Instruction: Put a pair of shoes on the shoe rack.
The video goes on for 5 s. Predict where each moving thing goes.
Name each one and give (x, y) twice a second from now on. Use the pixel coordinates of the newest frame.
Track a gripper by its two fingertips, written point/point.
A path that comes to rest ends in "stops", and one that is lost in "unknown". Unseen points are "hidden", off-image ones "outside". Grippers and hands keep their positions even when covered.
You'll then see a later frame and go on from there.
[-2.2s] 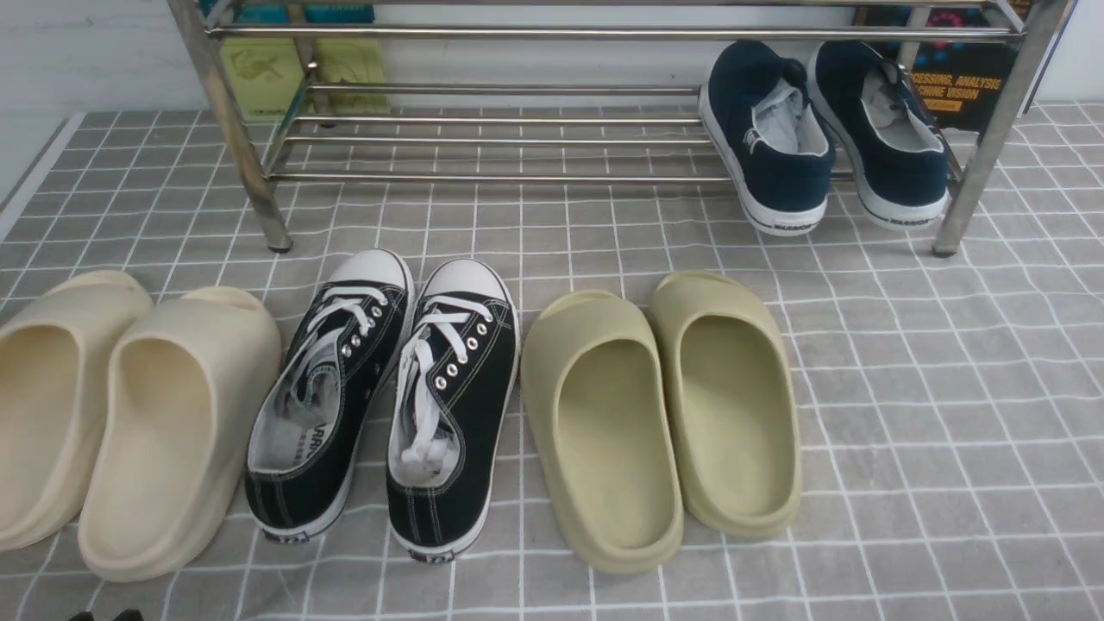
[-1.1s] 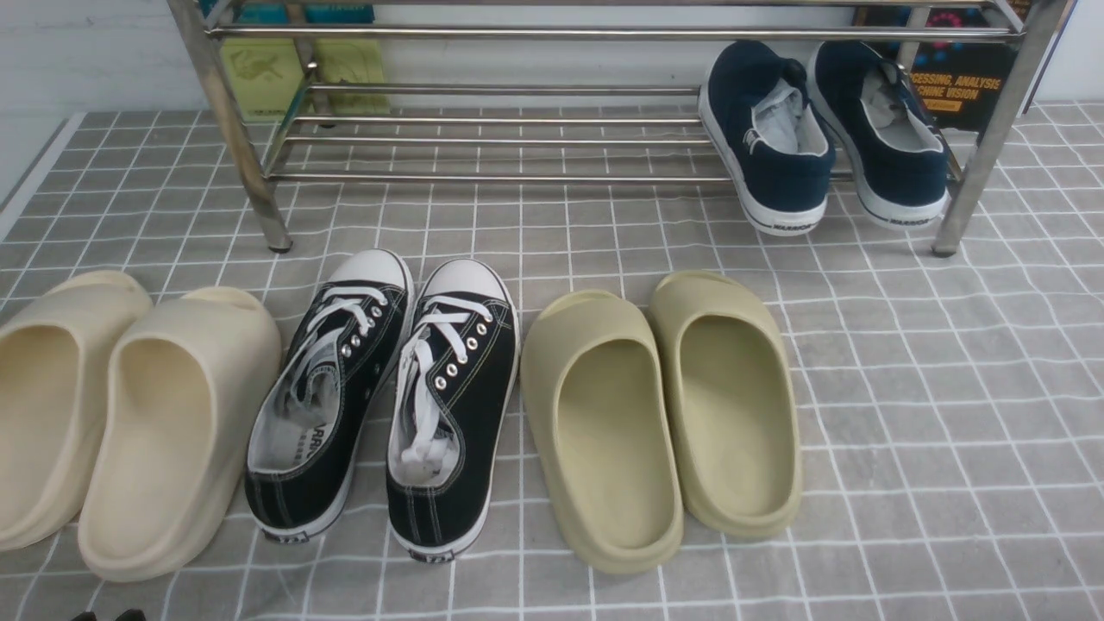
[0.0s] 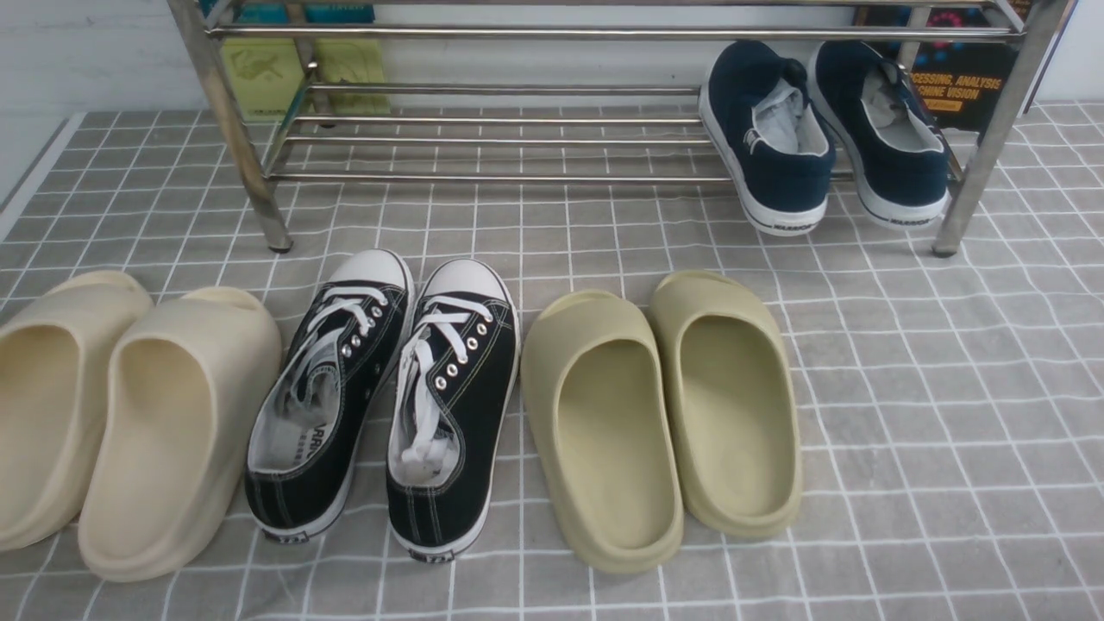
black canvas sneaker with white laces: (329, 397) (329, 397) (329, 397) (329, 397) (340, 324) (374, 177) (393, 128) stops
black canvas sneaker with white laces: (452, 409) (452, 409) (452, 409) (452, 409) (452, 409) (452, 409) (452, 409) (452, 409) (452, 409) (453, 406) (459, 301)
robot's left gripper: outside outside (238, 403)/(243, 401) (274, 404)/(308, 395) (296, 304)/(297, 304) (343, 171)/(343, 171) (363, 128)/(363, 128) (331, 96)/(373, 82) (417, 306)/(459, 298) (413, 421)/(453, 415) (433, 349)/(433, 349)

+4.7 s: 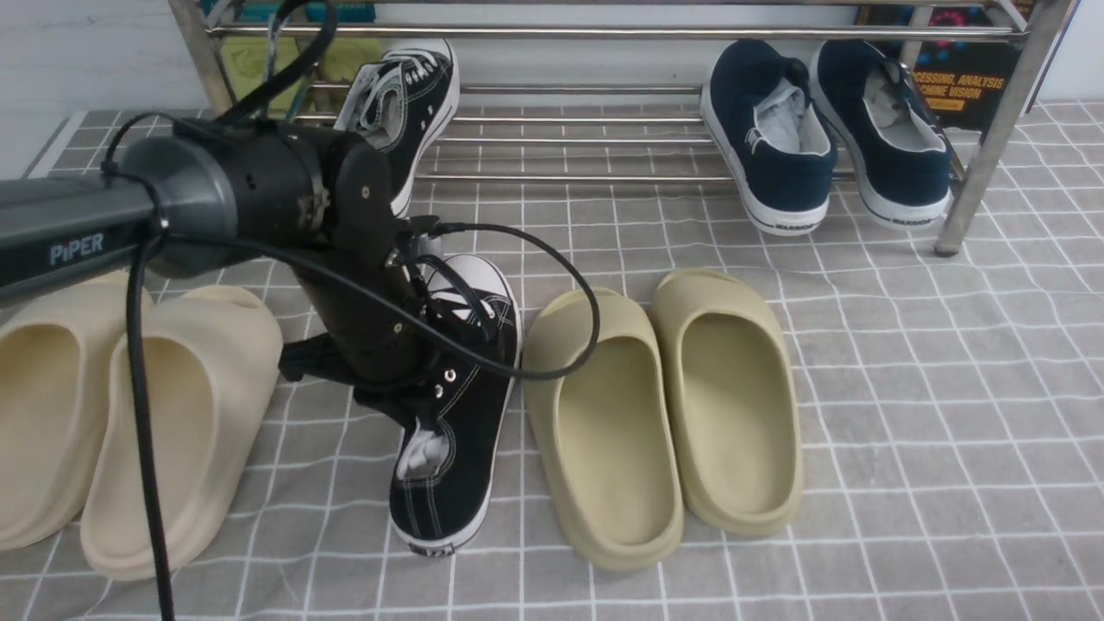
black canvas sneaker with white laces: (454, 404) (462, 233) (514, 126) (506, 131) (498, 136) stops
robot's left gripper: (431, 415)/(445, 412) (434, 218)/(434, 218) (492, 108)/(492, 108) (470, 118)/(475, 116) (416, 55)/(459, 43) outside (170, 76)/(170, 76) (233, 434)/(233, 434) (172, 532)/(172, 532) (87, 591)/(87, 591) outside

